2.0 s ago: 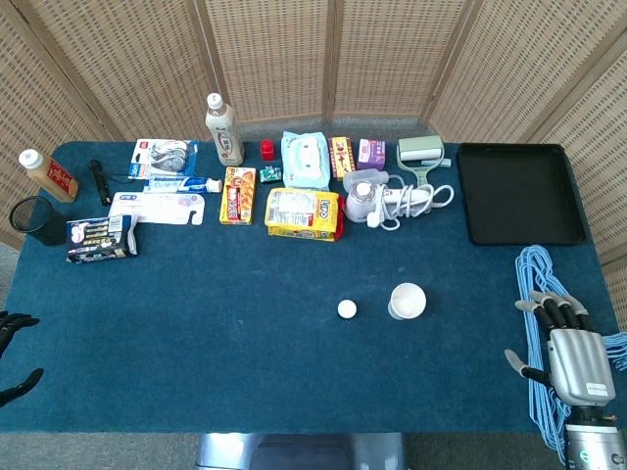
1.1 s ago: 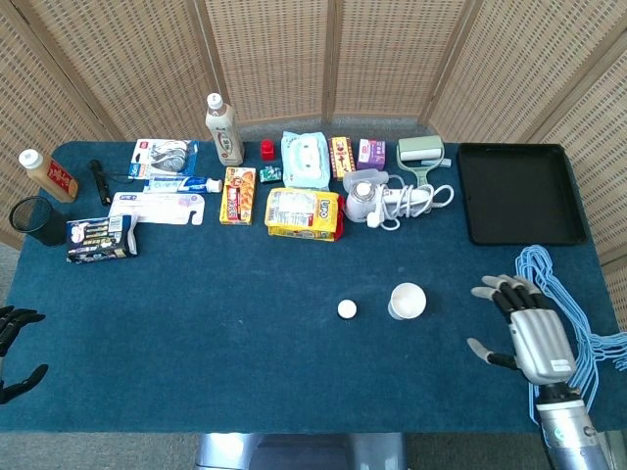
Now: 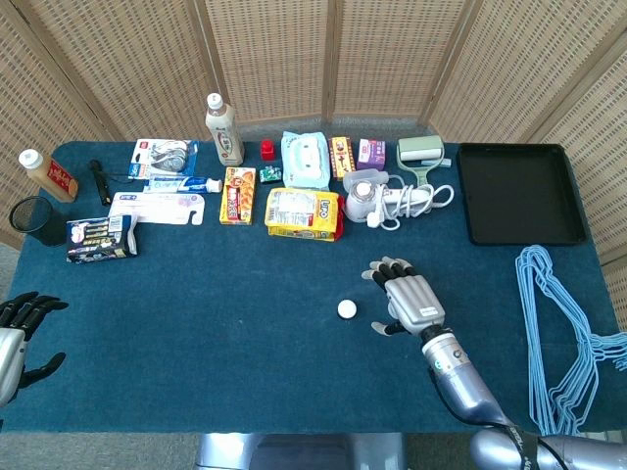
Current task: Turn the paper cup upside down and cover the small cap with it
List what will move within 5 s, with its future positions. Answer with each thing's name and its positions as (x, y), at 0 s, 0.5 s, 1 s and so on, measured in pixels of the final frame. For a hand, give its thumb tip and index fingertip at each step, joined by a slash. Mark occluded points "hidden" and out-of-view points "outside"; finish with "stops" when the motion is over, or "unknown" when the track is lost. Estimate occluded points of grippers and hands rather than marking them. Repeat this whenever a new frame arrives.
white paper cup: (407, 302) (407, 302) (407, 302) (405, 302) (401, 302) (385, 296) (373, 287) (377, 284) (386, 293) (386, 299) (386, 301)
right robot hand: (372, 324)/(362, 276) (382, 318)/(374, 277) (392, 317)/(387, 281) (395, 315)/(391, 283) (387, 312)/(390, 285) (378, 303)/(380, 278) (372, 294)/(374, 269) (371, 296)/(378, 256) (382, 303)/(382, 258) (369, 312)/(364, 273) (367, 313)/(363, 276)

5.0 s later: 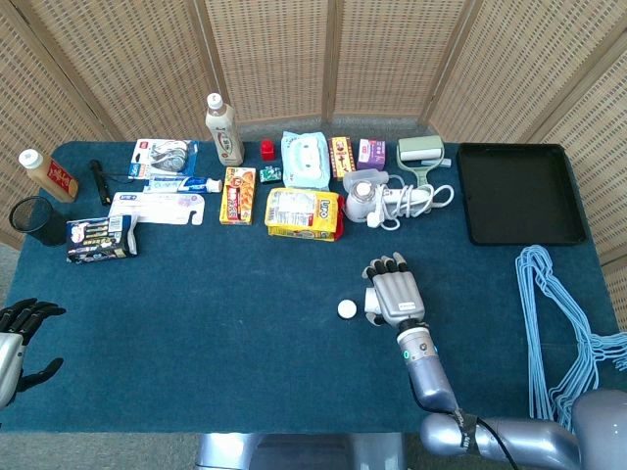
white paper cup: (386, 301) (388, 299) (390, 299) (387, 299) (369, 300) (350, 298) (337, 297) (337, 297) (342, 306) (349, 311) (351, 312)
left robot hand: (62, 359)/(66, 310) (60, 359)/(65, 310) (61, 359)/(64, 310) (60, 359)/(64, 310) (59, 360)/(63, 311) (55, 361)/(59, 312) (51, 363)/(55, 313) (49, 363)/(53, 314) (51, 363)/(54, 313) (54, 364)/(57, 314) (49, 368)/(49, 319)
right robot hand: (367, 313)/(363, 276) (371, 312)/(368, 279) (375, 310)/(373, 282) (373, 309)/(372, 281) (355, 305)/(358, 276) (338, 300)/(342, 271) (325, 298)/(330, 269) (326, 299)/(331, 270) (338, 310)/(342, 275) (362, 310)/(368, 256) (404, 318)/(411, 269)

